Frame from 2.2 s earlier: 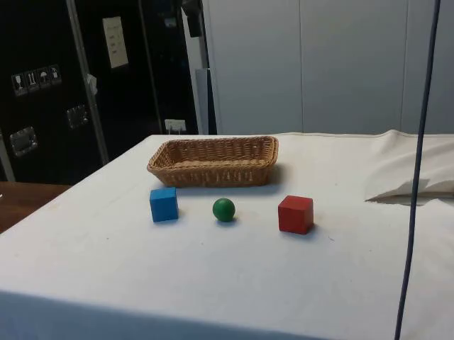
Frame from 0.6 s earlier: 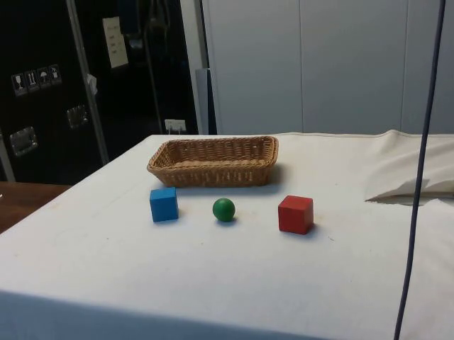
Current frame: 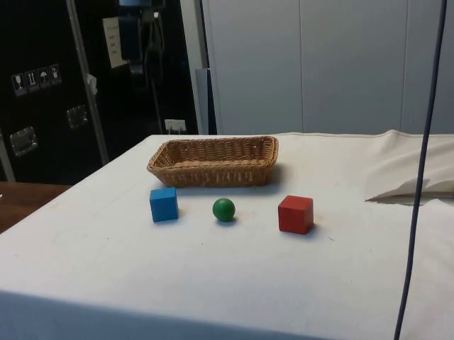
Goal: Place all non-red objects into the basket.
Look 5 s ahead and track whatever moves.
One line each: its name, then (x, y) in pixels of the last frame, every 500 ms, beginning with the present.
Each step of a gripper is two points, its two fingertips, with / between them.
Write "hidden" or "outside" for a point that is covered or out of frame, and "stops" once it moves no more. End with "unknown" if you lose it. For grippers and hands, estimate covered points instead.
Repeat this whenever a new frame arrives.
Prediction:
black two-finger gripper: (140, 83)/(155, 80) (138, 108)/(150, 100) (136, 133)/(146, 121) (134, 159)/(141, 145) (141, 175)/(146, 159) (149, 183)/(153, 167) (156, 188)/(158, 171) (162, 193)/(163, 177) (162, 203)/(162, 187) (160, 215)/(161, 202) (161, 216)/(162, 203)

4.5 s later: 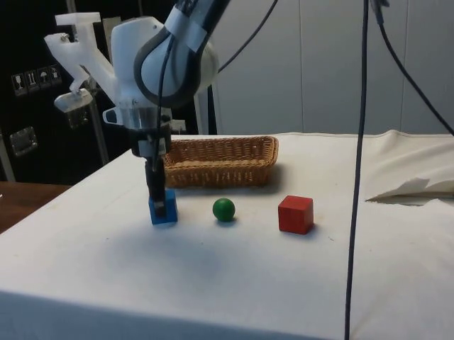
blue cube: (163, 207) (163, 207) (163, 207) (163, 205) (165, 198) (166, 190) (167, 169) (168, 151) (174, 146) (183, 145) (188, 149)
black two-finger gripper: (160, 215)/(161, 202) (161, 216)/(162, 203) (161, 216)/(162, 204) (162, 215)/(163, 203) (163, 204)/(164, 194) (165, 194)/(165, 184) (165, 172)/(165, 163) (166, 153)/(166, 146) (173, 148)/(173, 142) (183, 149)/(182, 142) (188, 152)/(187, 144)

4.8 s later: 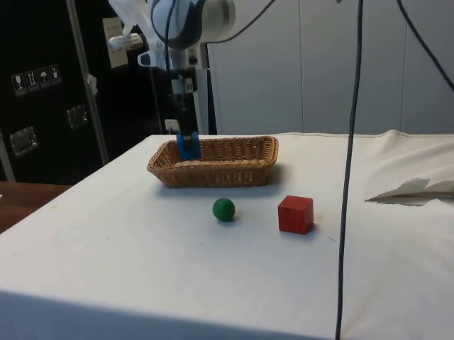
blue cube: (189, 145) (188, 154) (187, 162) stops
black two-finger gripper: (189, 149)/(187, 143) (188, 155)/(187, 147) (187, 161)/(186, 150) (187, 143)/(186, 133) (191, 123)/(187, 115) (194, 109)/(189, 102) (198, 103)/(190, 98) (204, 97)/(194, 92) (212, 97)/(201, 92) (218, 108)/(204, 100) (224, 133)/(210, 124)

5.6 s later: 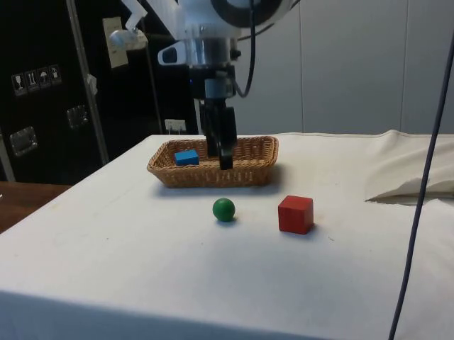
green ball: (223, 210) (223, 210) (223, 210) (223, 210) (223, 210) (223, 210) (222, 207) (221, 196) (221, 170) (224, 157) (233, 151)
black two-finger gripper: (226, 168)/(213, 155) (225, 190)/(212, 175) (225, 203)/(213, 186) (226, 212)/(214, 194) (227, 221)/(216, 203) (227, 222)/(217, 205) (224, 217)/(220, 205) (221, 205)/(219, 194) (221, 179)/(219, 169) (225, 166)/(222, 157) (234, 160)/(230, 150)

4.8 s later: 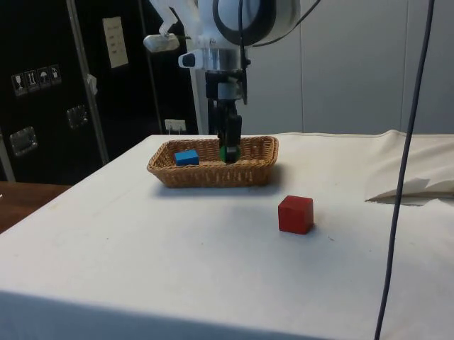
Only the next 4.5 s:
green ball: (230, 153) (237, 148) (243, 149) (241, 159) (244, 168) stops
black two-finger gripper: (231, 162)/(227, 152) (239, 157)/(234, 147) (244, 158)/(240, 149) (243, 166)/(238, 158) (244, 167)/(235, 154) (237, 148)/(230, 137) (230, 130)/(225, 121) (222, 112)/(220, 104) (215, 95)/(216, 89) (211, 86)/(214, 82)

